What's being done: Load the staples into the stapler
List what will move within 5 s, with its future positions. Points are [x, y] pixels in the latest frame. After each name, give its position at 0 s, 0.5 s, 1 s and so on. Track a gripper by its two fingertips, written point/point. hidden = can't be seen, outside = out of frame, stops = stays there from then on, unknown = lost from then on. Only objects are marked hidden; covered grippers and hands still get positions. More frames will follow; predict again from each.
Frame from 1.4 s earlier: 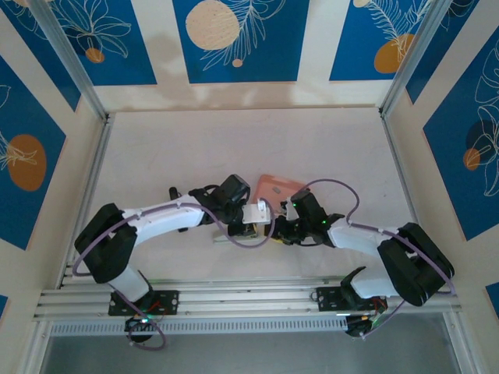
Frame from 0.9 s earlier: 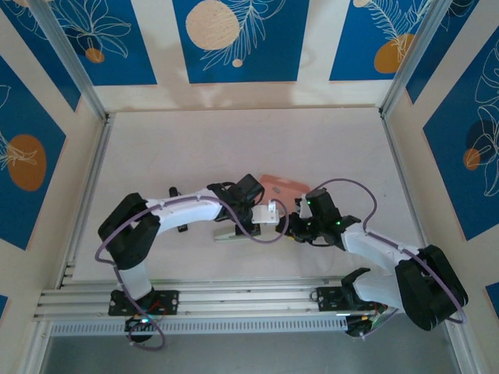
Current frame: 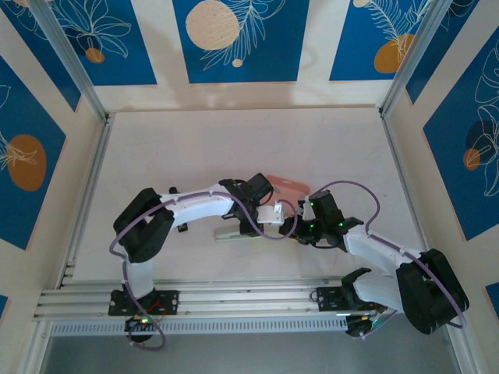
grey stapler with black tip: [255, 231] [255, 231] [256, 231] [256, 231] [256, 231] [257, 231] [250, 232] [243, 232] [238, 232] stops
robot's left gripper: [260, 227]/[260, 233] [260, 227]/[260, 233] [260, 226]/[261, 233] [260, 226]/[260, 233] [260, 225]/[261, 234] [258, 221]/[261, 236] [242, 208]/[250, 225] [216, 207]/[231, 219] [223, 213]/[236, 225] [233, 217]/[242, 230] [237, 222]/[244, 234]
robot's right gripper: [279, 230]/[285, 233] [279, 230]/[286, 233] [279, 230]/[285, 233] [279, 230]/[286, 233] [280, 230]/[286, 233] [280, 231]/[286, 234] [267, 225]/[276, 228] [254, 226]/[264, 229] [254, 229]/[264, 231] [253, 228]/[260, 230] [251, 227]/[256, 229]

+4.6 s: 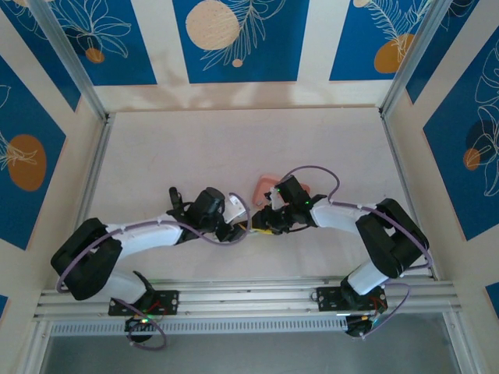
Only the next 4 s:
grey stapler with black tip: [237, 232] [236, 232] [234, 231] [224, 224] [211, 221] stops
robot's left gripper: [235, 216]/[243, 229] [238, 222]/[244, 233] [241, 223]/[244, 229] [227, 210]/[232, 214] [210, 207]/[224, 213] [160, 171]/[190, 173] [132, 200]/[161, 196] [146, 183]/[174, 183] [145, 176]/[173, 177]
robot's right gripper: [253, 228]/[259, 230] [251, 227]/[256, 229] [255, 224]/[264, 226] [267, 215]/[277, 218] [271, 212]/[283, 215] [305, 178]/[329, 183] [326, 175]/[351, 179] [315, 176]/[339, 176] [314, 174]/[339, 174]

